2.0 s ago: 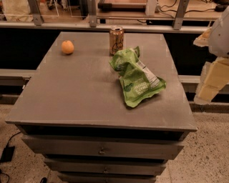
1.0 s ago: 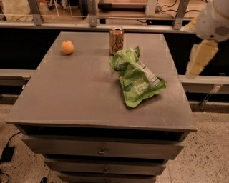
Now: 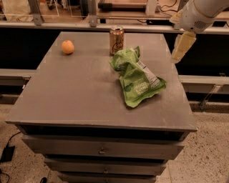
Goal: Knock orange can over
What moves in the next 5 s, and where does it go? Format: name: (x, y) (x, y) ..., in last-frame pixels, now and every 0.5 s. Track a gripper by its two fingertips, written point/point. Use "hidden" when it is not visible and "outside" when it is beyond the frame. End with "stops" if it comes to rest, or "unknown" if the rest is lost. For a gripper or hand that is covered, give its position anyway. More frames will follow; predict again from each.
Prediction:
robot gripper: (174, 61)/(170, 20) (167, 55)/(167, 8) (159, 44)/(165, 2) (153, 36)/(163, 0) (148, 36)/(159, 0) (144, 37)/(157, 0) (140, 38)/(155, 0) (138, 35)/(155, 0) (135, 31)/(156, 0) (131, 31)/(154, 4) (129, 32)/(152, 7)

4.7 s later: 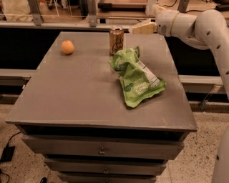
robot gripper: (130, 30)/(154, 5) (128, 32)/(152, 8) (127, 34)/(150, 11) (123, 37)/(145, 15) (120, 40)/(140, 18) (118, 42)/(137, 20) (115, 45)/(133, 22) (113, 46)/(131, 23) (112, 48)/(130, 25) (111, 46)/(125, 28) (111, 44)/(120, 31)

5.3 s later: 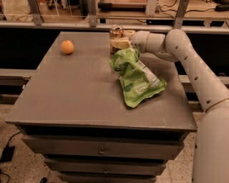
orange soda can: (117, 40) (120, 32) (123, 24) (120, 17) (115, 14) (111, 13) (106, 11) (100, 9) (96, 8) (92, 14) (89, 21)
robot gripper: (111, 43)/(117, 33) (114, 36)/(120, 24) (117, 29)/(123, 16) (115, 24)/(119, 8) (111, 23)/(113, 6) (108, 23)/(108, 5) (106, 23)/(102, 5) (103, 22)/(93, 5) (101, 21)/(88, 5) (98, 27)/(82, 10) (96, 33)/(77, 15)

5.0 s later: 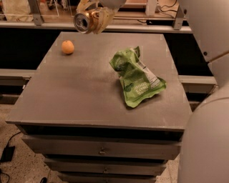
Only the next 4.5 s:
orange soda can: (89, 21) (88, 34) (88, 48) (85, 58) (84, 66) (82, 74) (81, 81) (78, 84) (82, 87) (80, 86)
robot gripper: (96, 33)/(77, 15) (96, 46)/(76, 29) (96, 59)/(76, 44) (93, 68)/(72, 53) (92, 75)/(70, 62) (91, 82)/(68, 71) (90, 89)/(67, 80) (99, 92)/(55, 73) (102, 94)/(51, 70) (103, 94)/(51, 70)

